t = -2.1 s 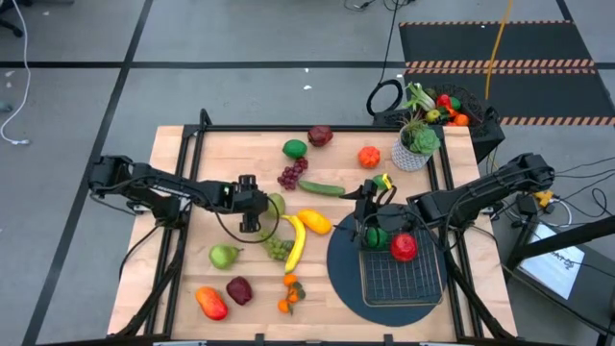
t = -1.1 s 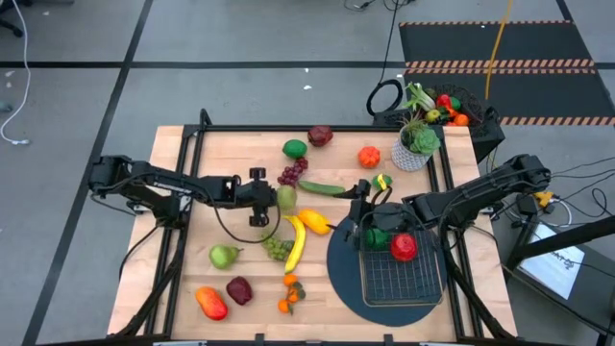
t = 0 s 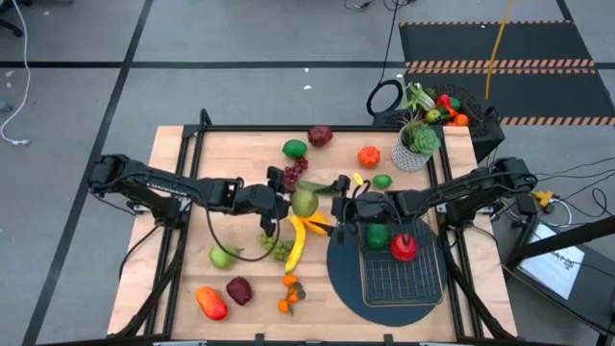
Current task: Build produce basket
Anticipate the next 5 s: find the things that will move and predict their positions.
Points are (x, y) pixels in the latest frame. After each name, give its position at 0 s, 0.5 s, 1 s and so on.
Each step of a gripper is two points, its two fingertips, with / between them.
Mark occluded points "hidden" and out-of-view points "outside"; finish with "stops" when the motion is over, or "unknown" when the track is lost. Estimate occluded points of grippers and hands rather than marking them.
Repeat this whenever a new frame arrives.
olive-green pear: (304, 203) (305, 215) (306, 217) (306, 215) (309, 217) (329, 225) (361, 239) (390, 253) (392, 248) (385, 257) (378, 268)
robot's left gripper: (296, 193)/(294, 202) (301, 203)/(297, 210) (302, 202)/(298, 210) (302, 195)/(298, 207) (297, 182)/(293, 202) (291, 179)/(289, 197) (297, 187)/(294, 205) stops
robot's right gripper: (310, 221)/(314, 193) (309, 230)/(309, 202) (309, 228)/(309, 205) (309, 225)/(309, 205) (311, 226)/(310, 206) (333, 235)/(333, 214) (369, 247)/(369, 228) (393, 260)/(395, 243) (392, 254)/(398, 237) (389, 255)/(398, 237) (385, 256)/(394, 234)

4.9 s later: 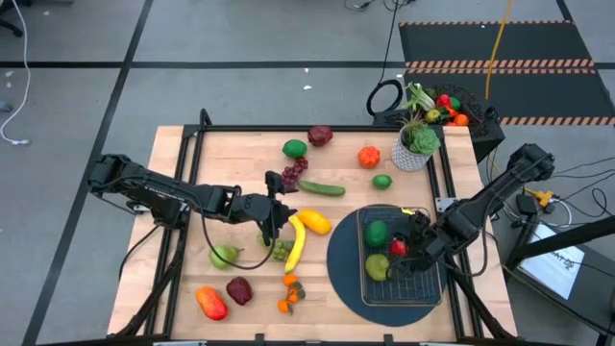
dark red apple: (239, 290) (239, 290) (239, 290) (239, 290) (239, 290) (240, 290) (240, 290) (251, 277) (273, 241) (287, 211) (295, 226)
robot's left gripper: (298, 191)/(297, 209) (297, 192)/(295, 211) (279, 189)/(280, 209) (259, 219)/(259, 239) (245, 265)/(238, 285) (244, 277)/(232, 301) (244, 278)/(230, 298) (252, 268)/(243, 286) (273, 228)/(271, 248) (283, 200)/(286, 221) (292, 214)/(293, 237)
robot's right gripper: (388, 258)/(398, 236) (365, 232)/(374, 205) (345, 207)/(354, 181) (339, 182)/(348, 158) (339, 183)/(346, 158) (341, 208)/(343, 183) (336, 206)/(341, 181) (336, 206)/(340, 181) (325, 213)/(329, 185) (309, 238)/(309, 209) (300, 240)/(299, 213)

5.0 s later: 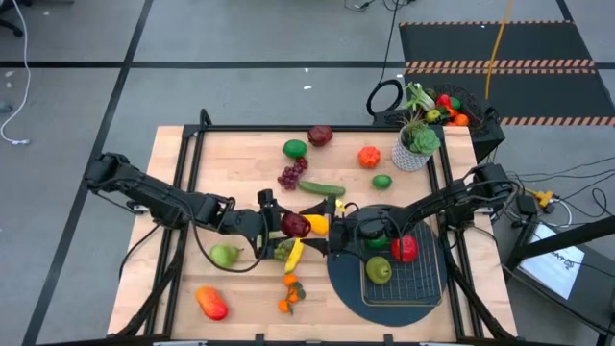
dark red apple: (295, 226) (297, 227) (296, 228) (300, 229) (326, 238) (372, 236) (400, 249) (409, 278) (413, 288) stops
robot's left gripper: (292, 214)/(293, 237) (294, 216)/(294, 238) (293, 215)/(294, 240) (273, 198)/(275, 226) (264, 181)/(267, 211) (268, 187)/(271, 216) stops
robot's right gripper: (300, 240)/(299, 213) (300, 237)/(299, 216) (299, 237)/(299, 218) (302, 241)/(302, 221) (323, 249)/(324, 231) (377, 239)/(379, 226) (400, 252)/(408, 244) (402, 279)/(414, 273) (405, 287)/(420, 279) stops

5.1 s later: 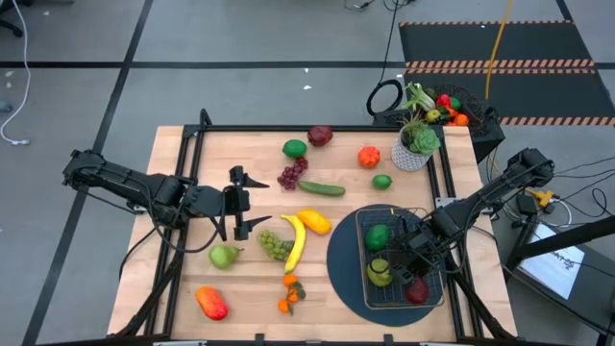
dark red apple: (416, 289) (404, 278) stops
light green pear: (224, 256) (224, 256) (224, 256) (224, 256) (224, 256) (223, 256) (220, 255) (221, 252) (234, 246) (258, 239) (282, 233)
robot's left gripper: (270, 187)/(273, 216) (270, 187)/(272, 216) (255, 197)/(258, 224) (240, 218)/(244, 238) (235, 235)/(238, 254) (231, 239)/(235, 257) (229, 244)/(233, 257) (233, 248)/(234, 255) (253, 234)/(253, 242) (276, 208)/(275, 218) (301, 207)/(300, 218)
robot's right gripper: (406, 289)/(420, 279) (396, 286)/(412, 274) (358, 251)/(367, 230) (342, 223)/(353, 199) (336, 221)/(346, 196) (335, 223)/(343, 197) (335, 223)/(343, 197) (335, 223)/(343, 197) (335, 223)/(343, 197) (328, 226)/(334, 200) (316, 222)/(319, 192)

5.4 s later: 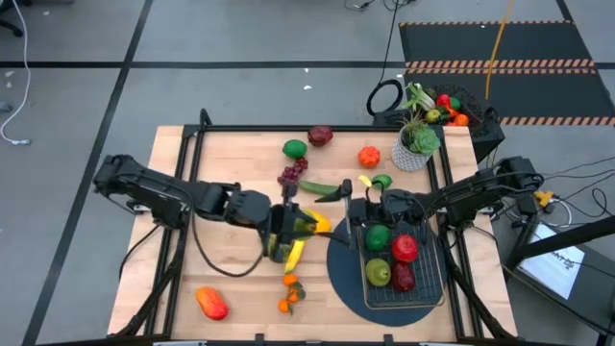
light green pear: (301, 228) (315, 224) (317, 222) (322, 218) (332, 215) (356, 218) (380, 221) (395, 225) (393, 228) stops
robot's left gripper: (318, 222)/(316, 233) (331, 218)/(330, 228) (332, 217)/(331, 227) (327, 202)/(328, 228) (297, 184)/(300, 202) (289, 179)/(291, 188) (295, 185)/(296, 194) (295, 185)/(296, 194) (295, 185)/(296, 194) (295, 185)/(296, 194) (295, 180)/(295, 189)
robot's right gripper: (317, 232)/(315, 202) (318, 235)/(314, 205) (317, 231)/(315, 207) (317, 230)/(315, 208) (328, 218)/(329, 198) (351, 220)/(356, 203) (375, 226)/(380, 211) (385, 229)/(393, 214) (384, 236)/(392, 218) (372, 231)/(374, 214) (351, 169)/(363, 153)

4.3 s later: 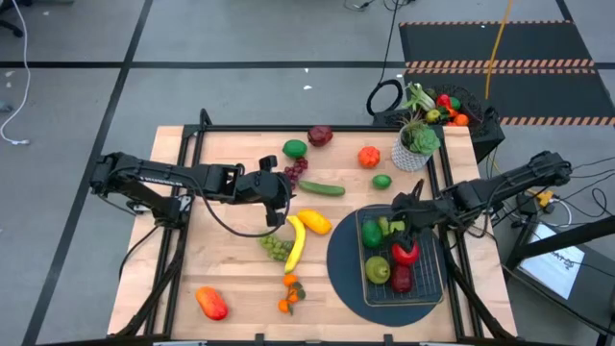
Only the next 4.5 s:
dark red pomegranate: (320, 136) (320, 136) (320, 136) (320, 136) (320, 136) (326, 143) (332, 151) (341, 163) (358, 188) (357, 193)
robot's left gripper: (295, 185)/(296, 194) (295, 182)/(295, 192) (293, 173)/(294, 182) (282, 173)/(283, 182) (278, 177)/(280, 185) stops
robot's right gripper: (382, 238)/(388, 222) (355, 193)/(363, 175) (337, 152)/(348, 137) (313, 138)/(321, 119) (311, 148)/(315, 128) (311, 133)/(322, 117) (309, 138)/(317, 124) (315, 149)/(324, 138) (338, 175)/(342, 157) (348, 193)/(356, 176)

